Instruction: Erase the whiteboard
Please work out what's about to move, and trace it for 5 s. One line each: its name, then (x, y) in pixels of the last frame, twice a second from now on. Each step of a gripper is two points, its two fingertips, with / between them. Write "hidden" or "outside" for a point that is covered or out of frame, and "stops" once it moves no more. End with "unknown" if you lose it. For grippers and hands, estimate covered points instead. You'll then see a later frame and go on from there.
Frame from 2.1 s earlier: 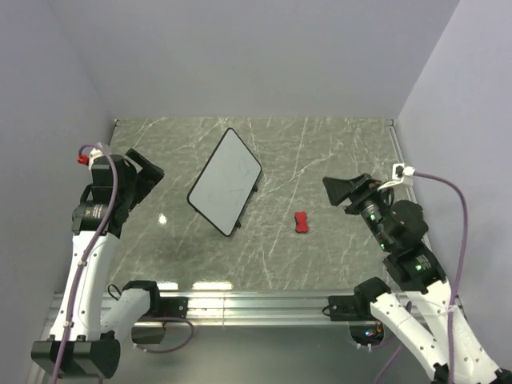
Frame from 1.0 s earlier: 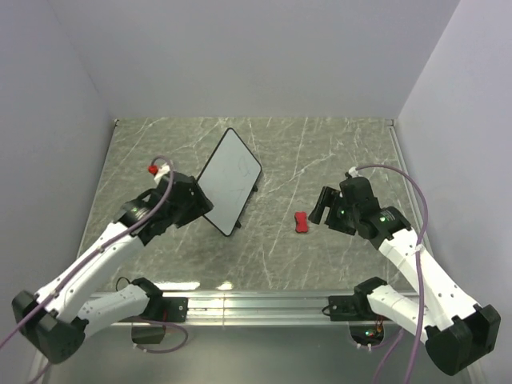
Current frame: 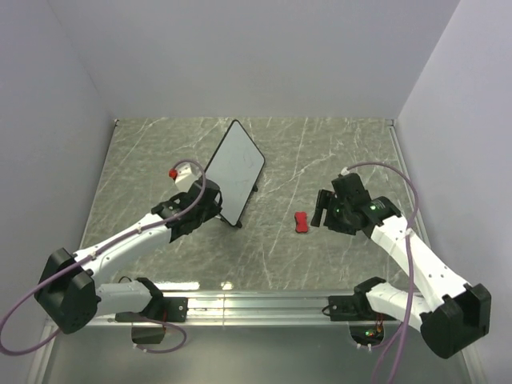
black-framed whiteboard: (230, 174) (229, 173) (229, 171) (228, 164) (222, 168) (222, 168) (223, 165) (226, 166) (236, 200) (242, 233) (242, 231)
red eraser: (301, 222) (301, 222) (301, 222) (301, 222) (301, 220) (302, 216) (300, 213) (302, 195) (307, 163) (264, 181) (236, 200)
wire easel stand: (227, 198) (226, 197) (225, 196) (225, 189) stops
robot's left gripper: (212, 207)/(217, 204) (208, 213)/(216, 208) (209, 205)/(214, 203) (213, 194)/(216, 193) (204, 192)/(207, 191) (203, 194)/(206, 193) (205, 187)/(208, 187) (206, 151)/(208, 151) (216, 171)/(217, 171) (212, 208)/(213, 207) (211, 208)/(212, 208)
robot's right gripper: (312, 223)/(335, 228) (310, 219)/(332, 224) (308, 217)/(329, 222) (302, 219)/(317, 222) (296, 222)/(311, 224) (295, 210)/(310, 212) (299, 215)/(299, 215) (300, 185)/(303, 186) (307, 160)/(312, 161) (264, 173)/(268, 173) (212, 207)/(217, 208)

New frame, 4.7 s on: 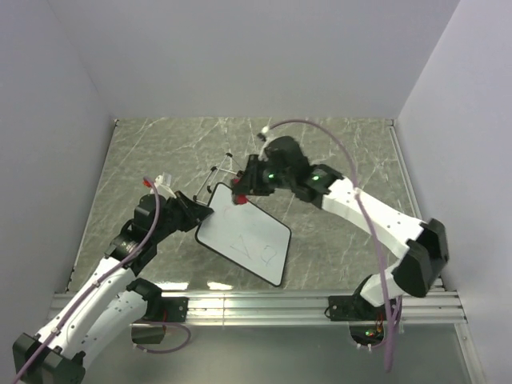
black-framed whiteboard: (243, 234) (242, 229) (241, 224) (240, 222) (238, 216) (238, 198) (238, 190) (234, 189) (229, 184) (223, 182) (245, 211)
red eraser: (239, 191) (233, 207) (223, 190) (235, 200) (229, 200) (246, 243) (242, 230) (233, 209) (232, 214) (227, 204) (239, 212)
robot's left gripper: (211, 210)/(212, 209) (209, 204)/(210, 204) (208, 193)/(210, 192) (208, 198)/(210, 198) (206, 187)/(208, 186) (218, 175)/(220, 175) (224, 163)/(225, 163) (224, 163)/(225, 163) (218, 156)/(219, 156) (215, 158)/(217, 158) (207, 206)/(208, 205)
robot's right gripper: (234, 189)/(239, 189) (221, 212)/(226, 212) (222, 193)/(227, 194) (235, 206)/(240, 207) (223, 190)/(228, 191) (231, 244)/(237, 244) (240, 242)/(246, 243) (232, 205)/(237, 207) (231, 223)/(235, 225) (220, 191)/(225, 193) (235, 210)/(240, 212)

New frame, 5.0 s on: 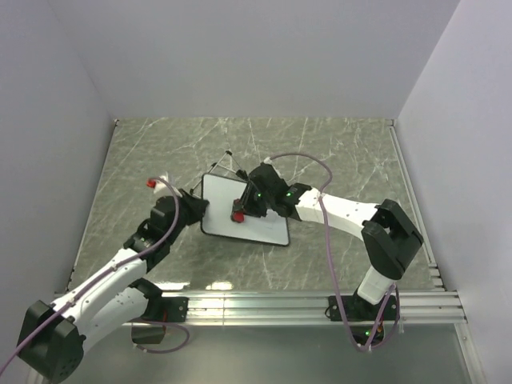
black-framed whiteboard: (245, 210) (248, 214) (250, 216) (250, 216) (250, 215) (250, 217) (250, 220) (250, 222) (250, 222) (250, 223) (255, 218)
red eraser: (238, 211) (255, 221) (252, 215) (259, 213) (255, 201) (263, 203) (278, 215) (286, 239) (284, 226) (285, 218) (285, 214)
robot's left gripper: (205, 201)/(206, 201) (209, 214)/(210, 213) (208, 214)/(210, 214) (209, 212)/(210, 211) (209, 210)/(210, 210) (209, 211)/(211, 210) (204, 216)/(205, 215) (210, 203)/(210, 203) (192, 213)/(205, 206) (204, 241)/(212, 234) (213, 223)/(215, 220)
robot's right gripper: (235, 208)/(240, 210) (247, 222)/(251, 224) (260, 219)/(264, 221) (238, 205)/(242, 206) (264, 205)/(268, 208) (244, 200)/(248, 203) (274, 211)/(278, 214) (282, 237)/(287, 239) (279, 221)/(284, 223) (283, 215)/(289, 216) (283, 214)/(288, 215)

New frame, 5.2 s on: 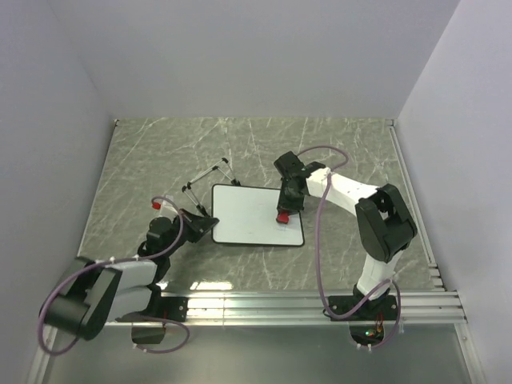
black-framed whiteboard: (257, 215) (257, 214) (255, 213) (254, 212) (253, 210) (251, 208) (249, 206) (247, 204) stops
red eraser: (284, 214) (282, 221) (277, 216) (278, 219) (265, 215) (264, 220) (274, 224) (283, 214) (284, 211) (285, 208) (266, 200)
robot's left gripper: (217, 220)/(217, 220) (218, 212)/(218, 212) (216, 217)/(216, 216) (215, 212)/(216, 212) (215, 207)/(215, 207) (212, 203)/(212, 203) (209, 201)/(209, 200) (208, 198)/(208, 198) stops
robot's right gripper: (281, 212)/(287, 213) (287, 224)/(293, 226) (272, 212)/(278, 213) (276, 221)/(281, 223) (259, 212)/(264, 214) (261, 219)/(264, 221) (273, 225)/(277, 228) (285, 209)/(290, 212) (275, 216)/(280, 219) (279, 212)/(283, 215) (269, 196)/(273, 199)

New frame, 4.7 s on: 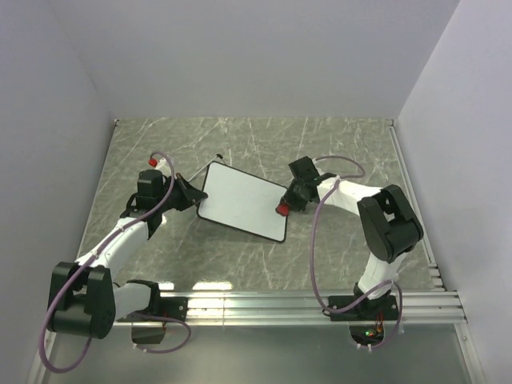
black-framed whiteboard: (243, 202) (245, 202) (247, 202) (248, 197) (237, 185) (215, 165) (213, 150) (202, 156) (200, 164) (202, 156) (203, 135)
red eraser: (284, 206) (250, 193) (232, 192) (246, 211) (269, 216) (301, 205) (309, 213) (314, 217) (315, 222) (315, 225) (314, 227)
robot's left gripper: (205, 195)/(206, 195) (206, 197)/(206, 197) (207, 204)/(207, 204) (208, 200)/(208, 200) (209, 172)/(209, 172) (196, 146)/(196, 146) (193, 123)/(193, 123) (186, 130)/(186, 130) (185, 138)/(186, 138) (188, 148)/(188, 148) (188, 112)/(189, 112)
robot's right gripper: (281, 204)/(286, 207) (246, 187)/(251, 189) (234, 190)/(239, 192) (255, 209)/(260, 211) (265, 210)/(270, 212) (299, 204)/(304, 206) (306, 208)/(311, 210) (312, 215)/(318, 216) (312, 220)/(318, 221) (312, 224)/(318, 226) (312, 224)/(318, 226)

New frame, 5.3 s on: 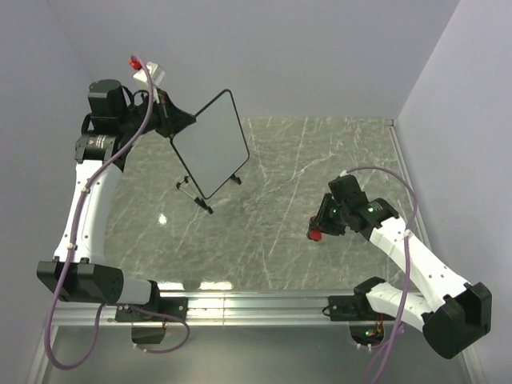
black-framed whiteboard: (210, 144) (206, 157) (204, 158) (204, 161) (205, 159) (205, 154) (200, 154) stops
red eraser: (315, 228) (314, 233) (314, 233) (314, 234) (312, 234) (308, 232) (296, 216) (290, 200) (292, 182) (290, 208) (290, 208)
robot's left gripper: (194, 117)/(194, 117) (194, 131)/(194, 132) (192, 130)/(192, 130) (193, 137)/(193, 137) (191, 132)/(191, 132) (186, 136)/(195, 138) (171, 141)/(194, 142) (123, 132)/(152, 121) (115, 153)/(141, 135) (116, 167)/(140, 146) (108, 186)/(133, 165)
robot's right gripper: (312, 226)/(318, 228) (312, 230)/(318, 233) (312, 230)/(317, 233) (311, 231)/(317, 234) (310, 233)/(315, 235) (306, 231)/(312, 233) (298, 224)/(304, 226) (278, 198)/(290, 203) (277, 174)/(300, 181) (277, 195)/(298, 202) (289, 183)/(309, 188)

